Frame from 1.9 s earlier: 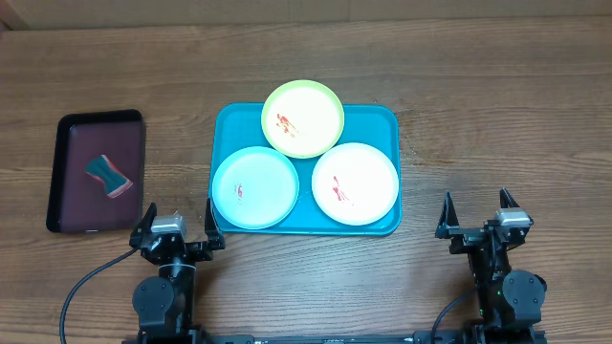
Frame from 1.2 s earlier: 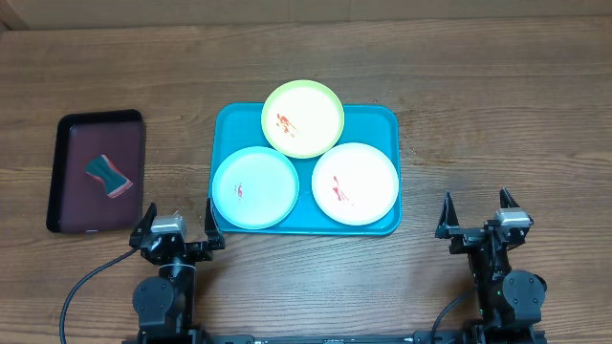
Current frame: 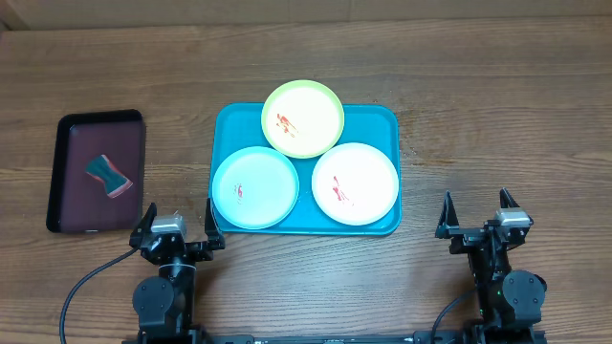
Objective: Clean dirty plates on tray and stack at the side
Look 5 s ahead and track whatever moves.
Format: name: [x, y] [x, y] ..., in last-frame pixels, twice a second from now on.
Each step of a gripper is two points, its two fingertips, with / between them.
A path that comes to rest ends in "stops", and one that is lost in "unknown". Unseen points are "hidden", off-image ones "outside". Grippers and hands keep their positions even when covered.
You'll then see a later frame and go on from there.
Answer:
robot's left gripper: [156, 205]/[207, 200] [156, 205]/[207, 200] [156, 205]/[207, 200] [207, 200]/[229, 199] [178, 186]/[213, 194] [138, 147]/[190, 132] [59, 121]/[106, 82] [57, 169]/[87, 129] [86, 197]/[115, 164] [113, 186]/[114, 185] [95, 196]/[118, 173]

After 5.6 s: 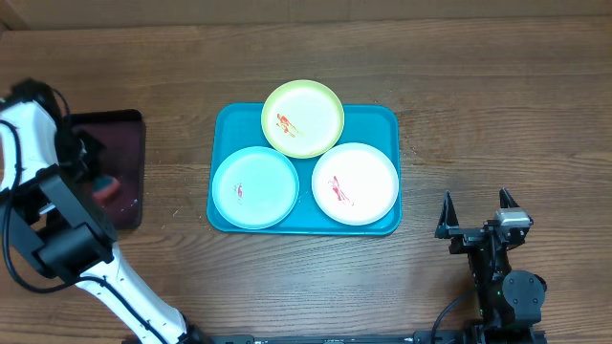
green and pink sponge: [101, 183] [81, 144] [93, 125] [185, 144] [246, 168] [254, 184] [257, 191] stops
robot's left gripper: [96, 178]/[96, 177] [76, 147]/[76, 147] [89, 132]/[89, 132] [194, 126]/[194, 126] [268, 180]/[268, 180] [254, 191]/[263, 190] [207, 141]/[239, 131] [202, 170]/[242, 159] [203, 171]/[247, 159] [211, 172]/[242, 162] [212, 172]/[244, 161]
robot's right gripper: [448, 193]/[500, 191] [448, 193]/[500, 191] [448, 193]/[500, 191] [448, 193]/[500, 191] [448, 193]/[500, 191] [448, 193]/[500, 191] [448, 193]/[500, 191] [438, 194]/[488, 186] [426, 239]/[461, 193] [420, 193]/[456, 180] [370, 177]/[391, 178]

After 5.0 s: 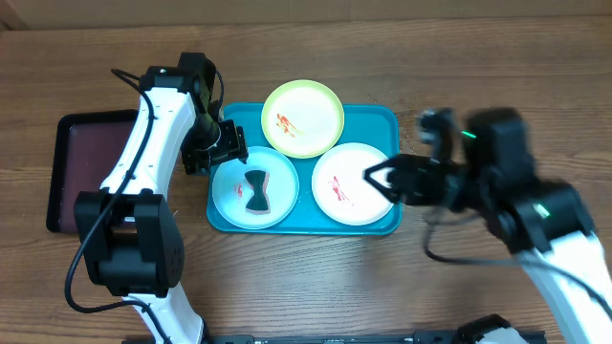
green and pink sponge: [257, 191] [257, 191] [257, 191] [257, 191] [255, 193] [246, 197] [223, 195] [238, 193] [253, 191] [224, 192] [258, 179]
robot's left gripper: [212, 172]/[244, 161] [215, 171]/[241, 163] [222, 172]/[246, 164] [242, 191]/[259, 186] [253, 199]/[267, 195] [245, 196]/[245, 196] [218, 195]/[218, 195] [275, 188]/[275, 188] [258, 187]/[259, 187] [219, 190]/[219, 190] [262, 179]/[263, 179]
robot's right gripper: [365, 177]/[385, 178] [290, 164]/[310, 163] [292, 167]/[308, 166] [297, 176]/[304, 175] [297, 177]/[303, 177] stops

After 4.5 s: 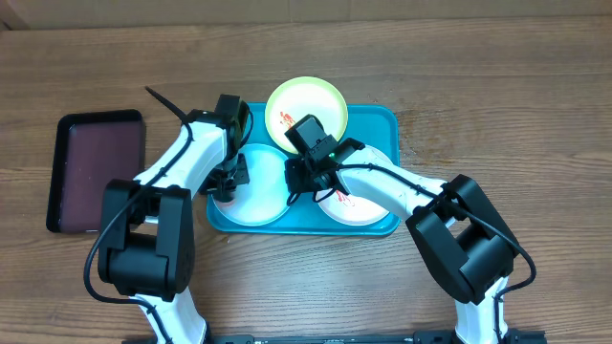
green and pink sponge: [224, 192] [258, 179] [264, 179] [241, 188] [205, 175] [169, 174] [133, 172] [119, 171] stops
light blue plate: [252, 184] [254, 184] [254, 185] [253, 186] [253, 181] [252, 152] [250, 123] [265, 145] [353, 102] [451, 121] [456, 133]
robot's left gripper: [219, 190]/[219, 190] [262, 179]/[263, 179] [268, 179]/[268, 179] [232, 195]/[232, 195] [201, 160]/[202, 159] [119, 166]/[119, 165] [114, 167]/[114, 167] stops
robot's right gripper: [297, 181]/[298, 180] [299, 180]/[300, 180] [299, 180]/[300, 180] [298, 180]/[300, 180] [294, 171]/[295, 171] [310, 121]/[310, 121] [272, 105]/[273, 105] [298, 117]/[298, 117] [402, 107]/[402, 107] [493, 140]/[493, 140] [487, 151]/[494, 156]

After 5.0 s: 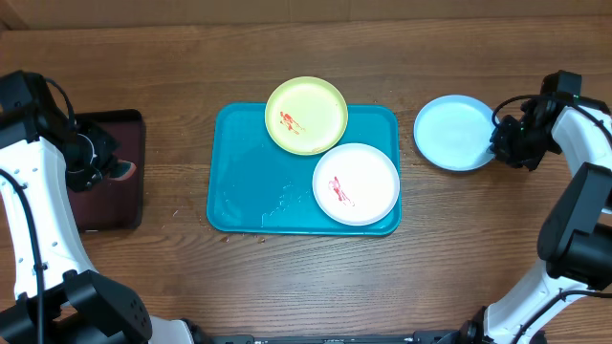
green and pink sponge: [119, 169] [125, 162] [141, 159] [141, 158] [141, 157] [141, 157] [141, 156] [139, 153] [104, 178] [109, 195] [107, 195]
yellow-green plate: [306, 116] [306, 116] [306, 116] [295, 122] [276, 146] [264, 158] [261, 159] [251, 167] stops
robot's left gripper: [114, 164]/[114, 163] [121, 156]/[122, 156] [137, 152]/[137, 152] [137, 151]/[137, 151] [136, 150]/[137, 150] [136, 150]/[137, 150] [136, 150]/[137, 150] [133, 148]/[134, 148] [99, 175]/[99, 175] [107, 193]/[107, 193] [104, 190]/[104, 190]
robot's right gripper: [487, 151]/[494, 156] [420, 67]/[455, 71] [335, 100]/[366, 91] [330, 114]/[336, 112] [303, 152]/[310, 149] [287, 134]/[301, 125] [297, 139]/[298, 138] [293, 162]/[293, 162] stops

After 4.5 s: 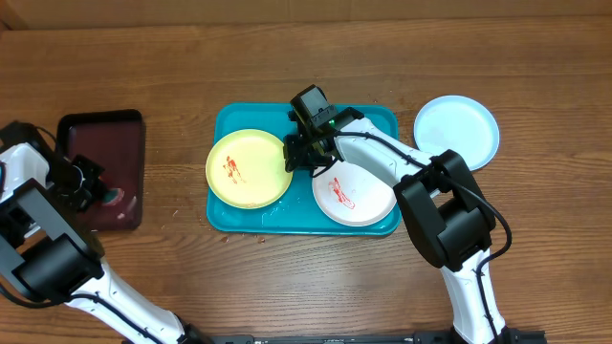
green and pink sponge: [109, 195] [107, 195] [104, 194] [101, 193] [99, 190] [100, 192] [99, 189] [103, 194] [94, 170] [97, 186] [93, 145]
yellow-green plate: [249, 169] [248, 168] [248, 167] [248, 166] [248, 165] [248, 165] [248, 165] [248, 164] [248, 164] [248, 164] [260, 163]
robot's left gripper: [107, 193]/[107, 193] [104, 190]/[104, 190] [100, 195]/[103, 190] [84, 203]/[106, 176] [83, 191]/[90, 184] [94, 191]/[94, 191] [91, 186]/[91, 186] [100, 193]/[100, 193] [88, 167]/[88, 167] [91, 182]/[92, 182] [89, 142]/[89, 142]
robot's right gripper: [291, 164]/[291, 164] [291, 163]/[291, 163] [290, 162]/[290, 162] [290, 161]/[290, 161] [290, 161]/[290, 161] [289, 160]/[289, 160] [289, 160]/[289, 160] [289, 159]/[289, 159] [289, 159]/[289, 159] [290, 159]/[290, 159] [304, 159]/[304, 159]

